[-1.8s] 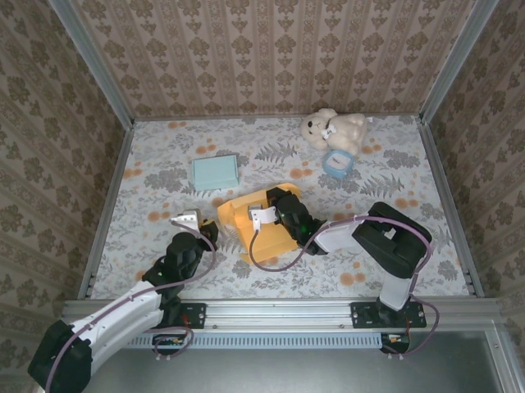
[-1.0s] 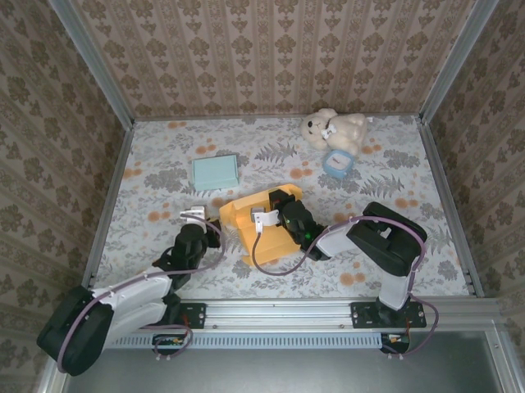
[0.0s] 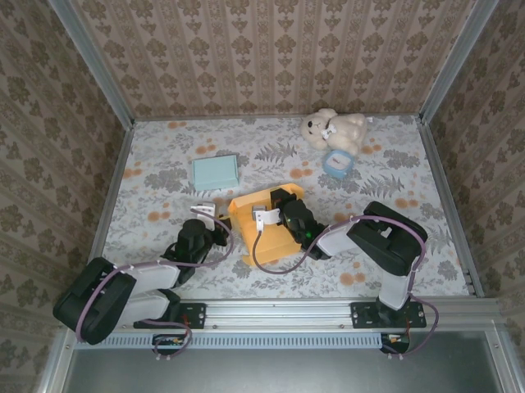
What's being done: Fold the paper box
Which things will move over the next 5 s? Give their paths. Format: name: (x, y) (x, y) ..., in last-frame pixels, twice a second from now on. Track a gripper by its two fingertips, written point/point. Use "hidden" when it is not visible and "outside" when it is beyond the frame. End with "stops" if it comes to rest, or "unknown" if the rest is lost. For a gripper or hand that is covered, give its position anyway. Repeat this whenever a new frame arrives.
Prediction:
robot's left gripper: (222, 216)/(228, 217) (220, 218)/(229, 220) (219, 219)/(229, 221) (229, 224)/(239, 227) (233, 223)/(246, 229) (233, 221)/(247, 227) (198, 217)/(215, 218) (209, 229)/(227, 231) (216, 222)/(235, 227) (218, 219)/(236, 223) (226, 216)/(243, 221)

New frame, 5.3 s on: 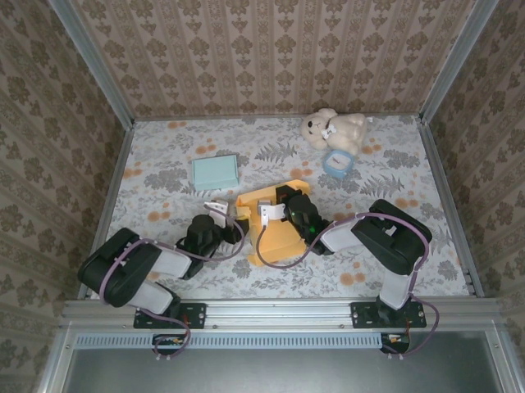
yellow paper box: (272, 221) (273, 221) (275, 221) (276, 222) (275, 222) (274, 225) (271, 225) (267, 224) (263, 225) (261, 229) (260, 229)
robot's left gripper: (229, 212)/(245, 217) (236, 211)/(250, 216) (241, 208)/(255, 212) (243, 206)/(253, 208) (238, 207)/(250, 209) (236, 210)/(245, 210) (237, 208)/(239, 207) (235, 202)/(237, 201) (232, 199)/(238, 198) (224, 204)/(235, 203) (224, 207)/(235, 207)
robot's right gripper: (277, 189)/(277, 189) (277, 189)/(277, 188) (277, 190)/(277, 190) (278, 191)/(278, 190) (277, 191)/(277, 191) (276, 192)/(276, 192) (275, 195)/(275, 194) (272, 196)/(272, 196) (272, 195)/(272, 195) (269, 199)/(269, 199) (269, 201)/(269, 201)

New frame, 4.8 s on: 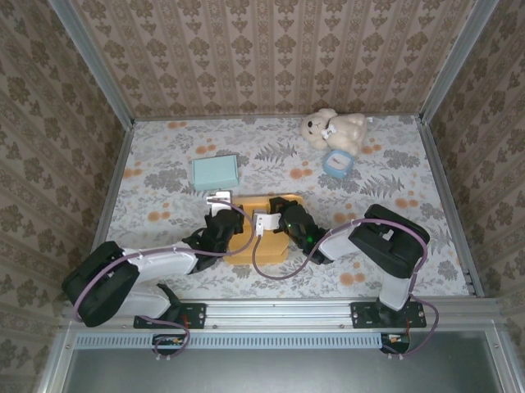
robot's left gripper: (224, 205)/(236, 205) (229, 209)/(234, 209) (231, 206)/(233, 206) (219, 206)/(232, 205) (224, 218)/(237, 218) (229, 218)/(239, 218) (221, 221)/(231, 222) (231, 222)/(238, 223) (232, 218)/(235, 219) (229, 215)/(230, 215) (232, 213)/(233, 214)

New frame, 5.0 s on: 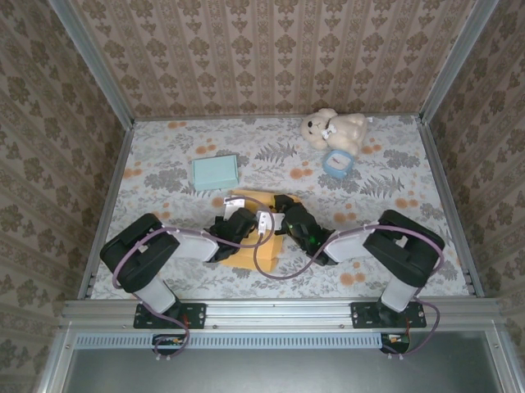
yellow paper box: (259, 230) (257, 231) (261, 235) (266, 236) (266, 230) (269, 229) (272, 228) (273, 228) (273, 228) (271, 229) (268, 230)
robot's left gripper: (232, 213)/(233, 214) (233, 212)/(235, 213) (242, 218)/(243, 218) (246, 215)/(247, 215) (242, 212)/(243, 213) stops
robot's right gripper: (270, 207)/(273, 198) (279, 210)/(287, 196) (290, 201)/(301, 196) (290, 207)/(301, 204) (279, 209)/(293, 207) (282, 206)/(295, 205) (279, 208)/(292, 207) (297, 211)/(312, 211) (287, 213)/(300, 212) (279, 220)/(293, 217) (306, 214)/(322, 210)

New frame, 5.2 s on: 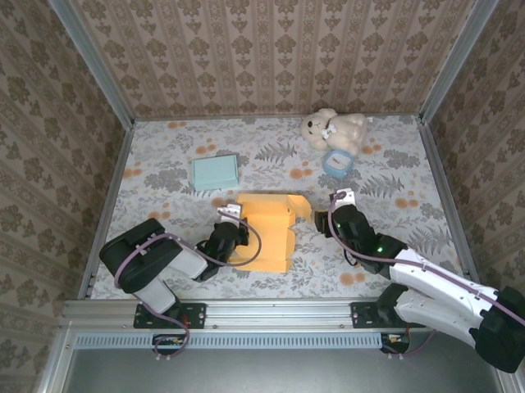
robot's right gripper: (320, 211)/(337, 208) (312, 213)/(327, 208) (300, 218)/(314, 211) (293, 222)/(306, 215) (285, 232)/(297, 224) (280, 228)/(290, 220) (284, 221)/(290, 217) (283, 215)/(291, 210) (282, 211)/(290, 207) (283, 207)/(290, 204) (278, 210)/(288, 206)

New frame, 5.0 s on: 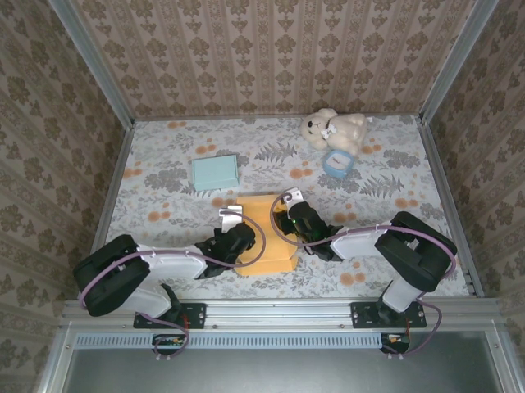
yellow paper box: (265, 234) (264, 234) (264, 234) (263, 233) (265, 231) (266, 229) (261, 231) (262, 231) (270, 234) (278, 239) (284, 242)
robot's left gripper: (237, 222)/(238, 222) (234, 223)/(235, 223) (233, 224)/(234, 224) (233, 224)/(235, 224) (235, 222)/(236, 222) (234, 222)/(236, 222) (229, 223)/(230, 223) (231, 222)/(232, 222) (246, 219)/(247, 220) (272, 214)/(273, 215) (270, 218)/(271, 219)
robot's right gripper: (278, 210)/(288, 206) (273, 215)/(285, 210) (279, 215)/(285, 212) (276, 214)/(283, 211) (283, 205)/(289, 203) (281, 206)/(290, 204) (273, 212)/(286, 208) (276, 210)/(290, 206) (311, 205)/(329, 202) (339, 214)/(357, 214) (339, 224)/(355, 225)

